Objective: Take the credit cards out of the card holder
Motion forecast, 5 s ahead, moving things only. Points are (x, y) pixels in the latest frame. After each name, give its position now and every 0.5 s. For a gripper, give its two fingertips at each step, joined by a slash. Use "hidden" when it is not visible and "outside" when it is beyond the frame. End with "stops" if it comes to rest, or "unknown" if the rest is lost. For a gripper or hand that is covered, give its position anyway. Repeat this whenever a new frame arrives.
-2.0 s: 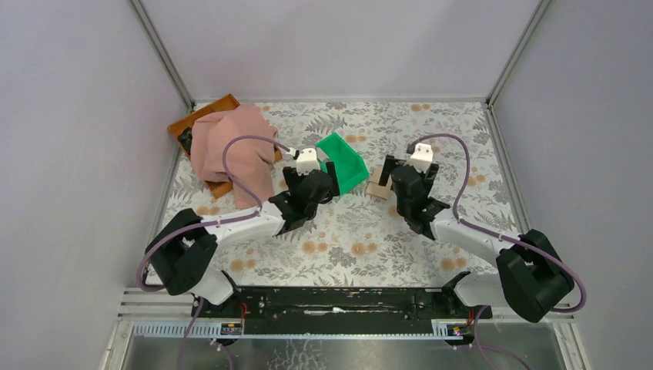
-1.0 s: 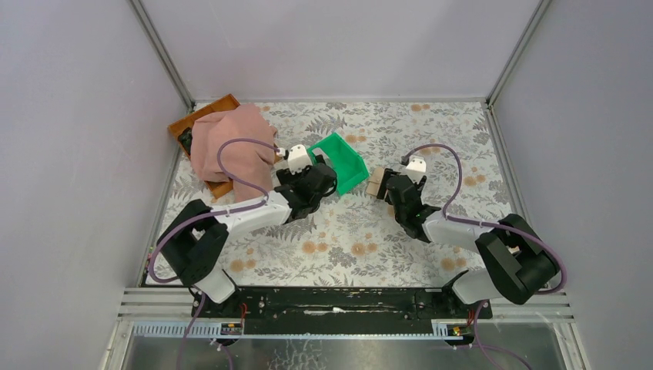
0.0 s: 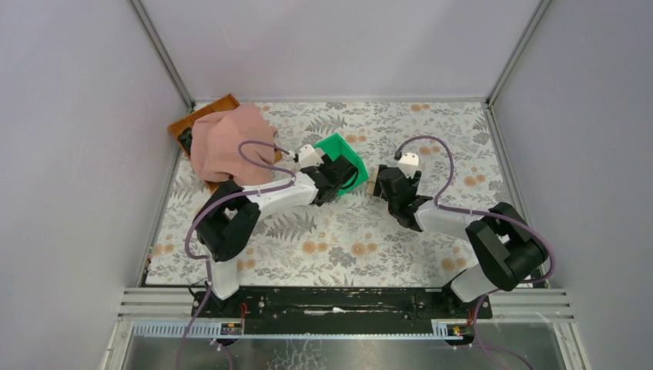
tan card holder: (382, 184) (382, 184) (382, 184) (382, 184) (382, 184) (382, 184) (382, 184) (382, 185) (381, 187) (392, 208) (398, 219)
robot's left gripper: (315, 189)/(333, 176) (310, 184)/(327, 173) (305, 182)/(322, 174) (312, 185)/(335, 179) (340, 209)/(340, 209) (333, 197)/(334, 197) (330, 191)/(332, 191) (324, 199)/(352, 197) (289, 177)/(316, 170) (292, 181)/(319, 175) (315, 186)/(335, 189)
robot's right gripper: (382, 181)/(404, 184) (382, 183)/(404, 186) (383, 183)/(404, 186) (393, 184)/(393, 184) (398, 181)/(398, 181) (399, 181)/(399, 181) (399, 182)/(399, 182) (389, 179)/(403, 181) (374, 164)/(380, 164) (387, 188)/(387, 188) (383, 196)/(393, 197)

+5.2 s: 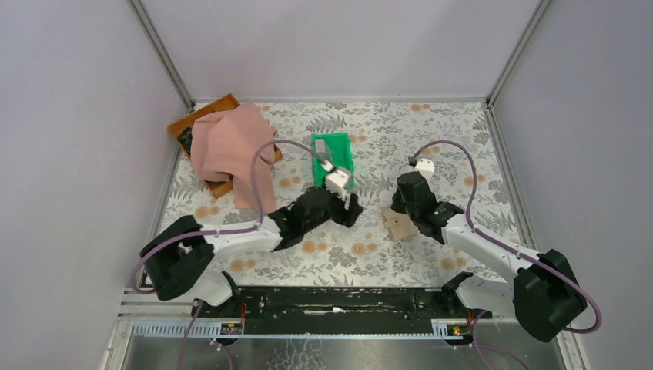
tan card holder: (400, 224) (401, 222) (403, 222) (403, 222) (402, 222) (401, 222) (395, 221) (382, 220) (374, 221) (369, 222) (363, 223)
robot's left gripper: (348, 197)/(364, 209) (385, 205)/(392, 218) (387, 215)/(391, 230) (396, 211)/(399, 225) (394, 217)/(397, 227) (397, 221)/(397, 221) (385, 220)/(385, 220) (376, 215)/(376, 215) (383, 196)/(383, 196) (370, 207)/(370, 207) (353, 218)/(353, 218)
robot's right gripper: (394, 196)/(397, 196) (407, 219)/(408, 220) (406, 222)/(406, 222) (405, 222)/(406, 222) (405, 222)/(405, 222) (405, 222)/(406, 222) (402, 223)/(403, 223) (401, 225)/(401, 225) (401, 219)/(407, 221) (389, 219)/(395, 221) (368, 221)/(375, 221)

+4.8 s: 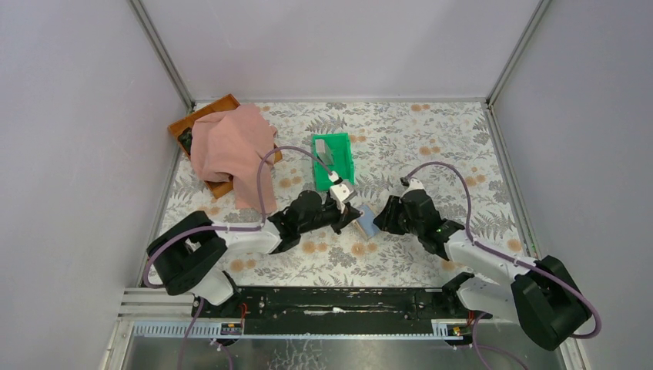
robot's left gripper: (360, 213)/(360, 213) (342, 222)/(342, 222) (339, 223)/(339, 223) (339, 222)/(339, 222) (339, 222)/(339, 222) (339, 222)/(339, 222) (340, 222)/(340, 222) (340, 222)/(340, 222) (323, 212)/(329, 214) (338, 226)/(338, 226) (343, 231)/(343, 231)
robot's right gripper: (373, 220)/(381, 221) (367, 218)/(374, 219) (366, 219)/(378, 219) (368, 218)/(380, 218) (368, 219)/(380, 218) (366, 218)/(378, 218) (358, 222)/(370, 221) (344, 225)/(355, 222) (343, 227)/(354, 224) (348, 224)/(350, 223) (350, 225)/(353, 225)

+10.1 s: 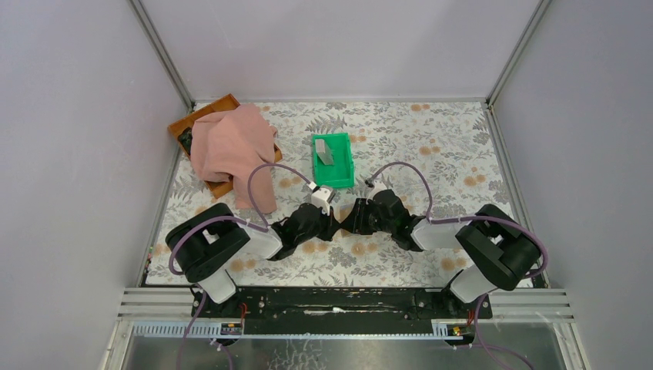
gold credit card: (346, 222) (351, 219) (361, 218) (367, 219) (371, 217) (357, 226) (351, 234) stops
robot's left gripper: (341, 226)/(341, 226) (343, 226)/(343, 226) (343, 226)/(343, 226) (342, 226)/(342, 226) (321, 217)/(343, 227) (325, 209)/(334, 214) (338, 225)/(342, 233) (335, 218)/(340, 227) (340, 225)/(342, 232) (343, 230)/(343, 235) (341, 221)/(344, 230)
robot's right gripper: (340, 225)/(345, 225) (347, 224)/(349, 224) (354, 221)/(358, 221) (365, 221)/(365, 221) (371, 218)/(371, 218) (356, 228)/(356, 228) (352, 241)/(352, 241) stops

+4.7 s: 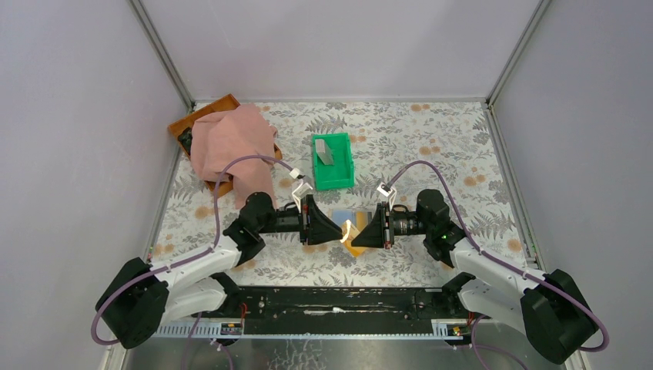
gold credit card: (352, 238) (351, 239) (349, 240) (348, 235) (348, 192) (343, 150) (331, 149) (331, 152) (330, 154) stops
robot's left gripper: (343, 231)/(344, 237) (341, 218)/(344, 226) (344, 231)/(344, 233) (346, 235)/(346, 235) (339, 189)/(339, 189) (342, 137)/(342, 137) (326, 139)/(326, 139) (327, 145)/(327, 145) (327, 137)/(327, 137) (325, 137)/(325, 137) (320, 138)/(320, 138)
robot's right gripper: (351, 244)/(351, 244) (350, 244)/(350, 244) (350, 245)/(350, 245) (352, 249)/(352, 247) (359, 224)/(368, 218) (365, 225)/(377, 221) stops

